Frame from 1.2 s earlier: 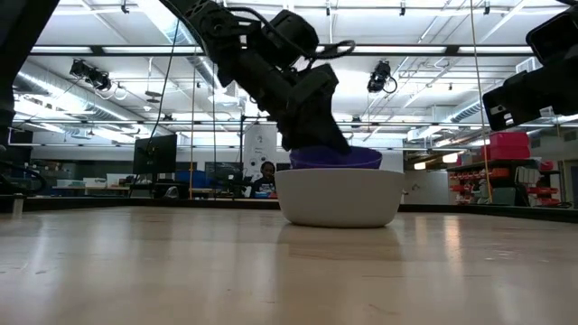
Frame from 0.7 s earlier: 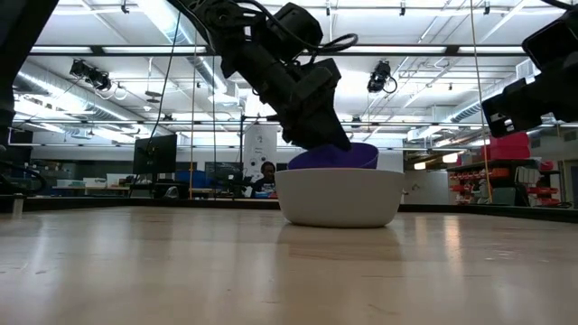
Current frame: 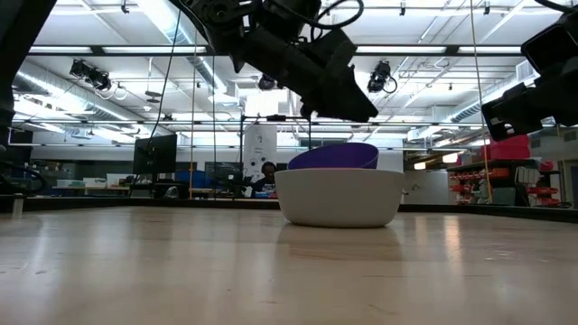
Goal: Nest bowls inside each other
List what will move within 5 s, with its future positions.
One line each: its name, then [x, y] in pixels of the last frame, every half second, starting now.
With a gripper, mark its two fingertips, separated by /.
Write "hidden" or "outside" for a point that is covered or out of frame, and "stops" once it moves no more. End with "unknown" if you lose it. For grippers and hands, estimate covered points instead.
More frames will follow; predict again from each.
purple bowl: [334, 165] [334, 165] [332, 173] [331, 180] stops
robot's left gripper: [367, 119]/[376, 113] [370, 114]/[370, 114] [360, 146]/[360, 146] [370, 131]/[370, 131] [293, 51]/[293, 51] [124, 39]/[120, 35] [38, 36]/[18, 27] outside [46, 4]/outside stops
robot's right gripper: [526, 99]/[496, 113] [526, 99]/[495, 113] [526, 99]/[495, 113] [526, 99]/[495, 113] [526, 103]/[497, 117] [526, 104]/[496, 117] [529, 103]/[498, 117] outside outside stops

